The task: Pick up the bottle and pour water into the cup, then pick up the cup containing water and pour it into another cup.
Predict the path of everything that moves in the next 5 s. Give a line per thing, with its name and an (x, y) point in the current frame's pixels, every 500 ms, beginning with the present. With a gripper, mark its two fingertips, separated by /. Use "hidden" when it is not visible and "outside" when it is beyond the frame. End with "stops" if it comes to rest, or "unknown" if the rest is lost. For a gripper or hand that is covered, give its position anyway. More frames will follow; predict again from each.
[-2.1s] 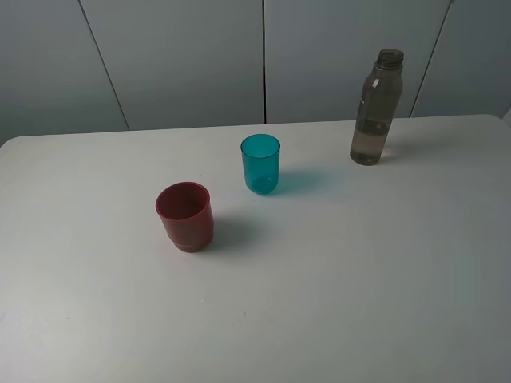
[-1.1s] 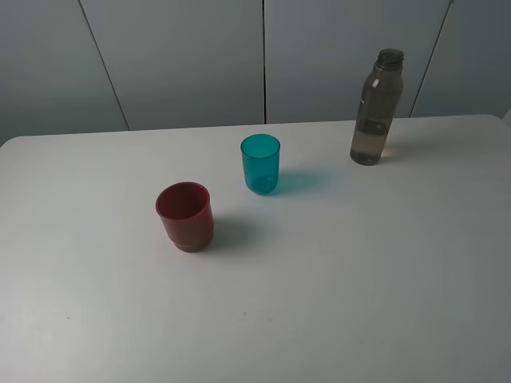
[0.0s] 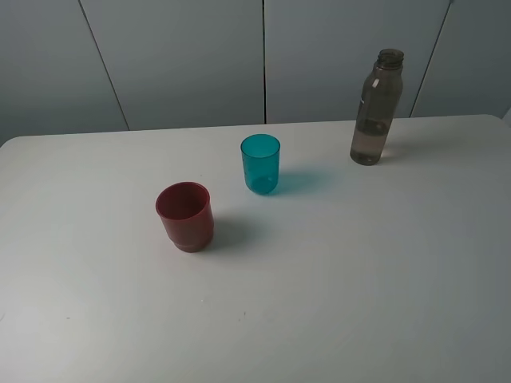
black gripper: outside outside (463, 110)/(465, 94) (411, 139)/(420, 119) (375, 154)/(393, 134) (365, 150)/(390, 136) (355, 146)/(388, 138) (350, 138)/(388, 134) (348, 126)/(391, 124) (346, 119)/(391, 119) (347, 118)/(393, 119)

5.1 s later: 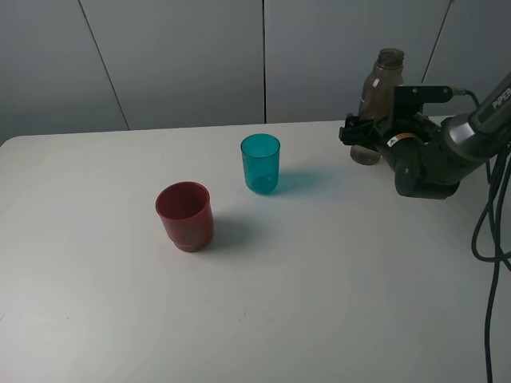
smoky transparent bottle: (378, 108) (378, 108) (378, 108) (378, 107) (369, 90) (357, 80) (341, 91) (327, 112) (324, 120) stops
black gripper: (347, 117)/(394, 119) (346, 113)/(393, 116) (345, 110)/(393, 113) (351, 112)/(391, 115) (345, 101)/(382, 99) (337, 96)/(373, 84) (327, 113)/(353, 87) (321, 134)/(333, 98) (322, 140)/(326, 102) (323, 142)/(322, 102) (321, 139)/(322, 99)

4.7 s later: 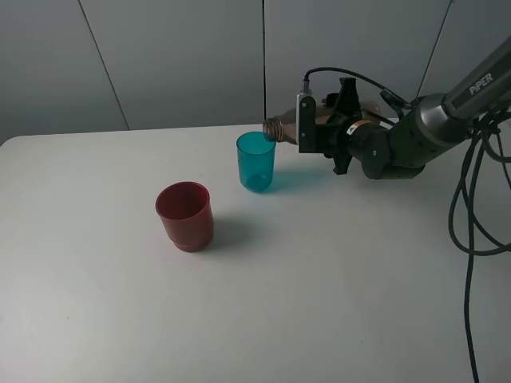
smoky transparent bottle: (323, 122) (321, 117) (322, 112) (319, 109) (319, 107) (316, 103) (316, 99) (316, 93) (312, 90) (308, 88) (317, 84)
black gripper: (323, 142)/(322, 102) (320, 137)/(323, 97) (323, 132)/(321, 91) (323, 129)/(317, 86) (324, 126)/(315, 83) (324, 122)/(310, 80) (325, 117)/(309, 76) (327, 111)/(307, 70) (325, 107)/(301, 68) (322, 104)/(294, 67) (324, 100)/(309, 69)

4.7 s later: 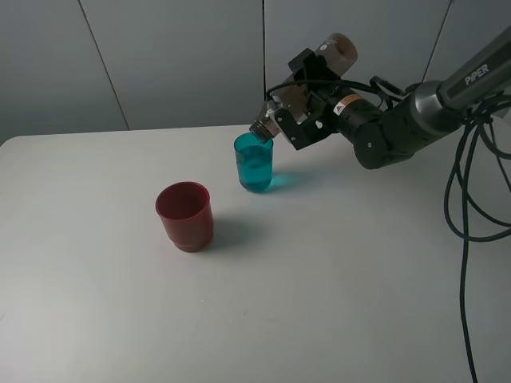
smoky transparent bottle: (306, 87) (325, 81) (345, 75) (360, 78) (368, 93) (369, 100) (369, 103) stops
black gripper: (321, 102)/(291, 67) (326, 98)/(323, 71) (331, 95)/(355, 75) (336, 96)/(375, 85) (342, 105)/(381, 103) (343, 110)/(381, 109) (345, 117)/(383, 116) (352, 134)/(390, 131) (354, 154)/(393, 147) (313, 201)/(352, 169) (288, 184)/(326, 152)

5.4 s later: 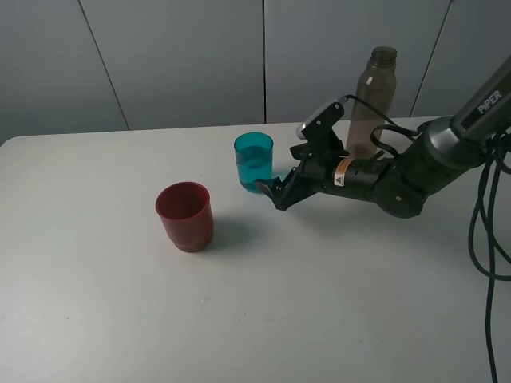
teal translucent cup: (254, 162) (254, 162) (254, 162) (254, 162) (254, 162) (254, 162) (254, 162) (253, 162) (252, 161) (249, 160) (246, 148)
black gripper: (255, 182)/(291, 149) (247, 181)/(284, 149) (243, 182)/(280, 151) (241, 184)/(276, 153) (235, 184)/(271, 152) (229, 183)/(266, 151) (222, 177)/(259, 145) (217, 175)/(255, 144) (220, 173)/(254, 144) (224, 169)/(253, 146) (221, 157)/(250, 135)

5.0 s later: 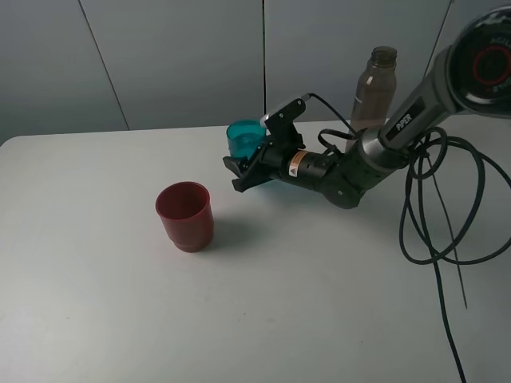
teal translucent cup: (248, 149) (232, 129) (216, 128) (201, 138) (198, 145) (196, 148) (196, 148) (195, 148) (194, 147) (192, 145) (191, 143)
black gripper: (223, 159)/(252, 136) (206, 142)/(237, 118) (193, 146)/(222, 117) (183, 162)/(206, 126) (184, 168)/(198, 126) (188, 171)/(190, 124) (191, 171)/(186, 122) (195, 171)/(181, 119) (200, 167)/(176, 116) (203, 163)/(172, 114) (204, 160)/(170, 113)

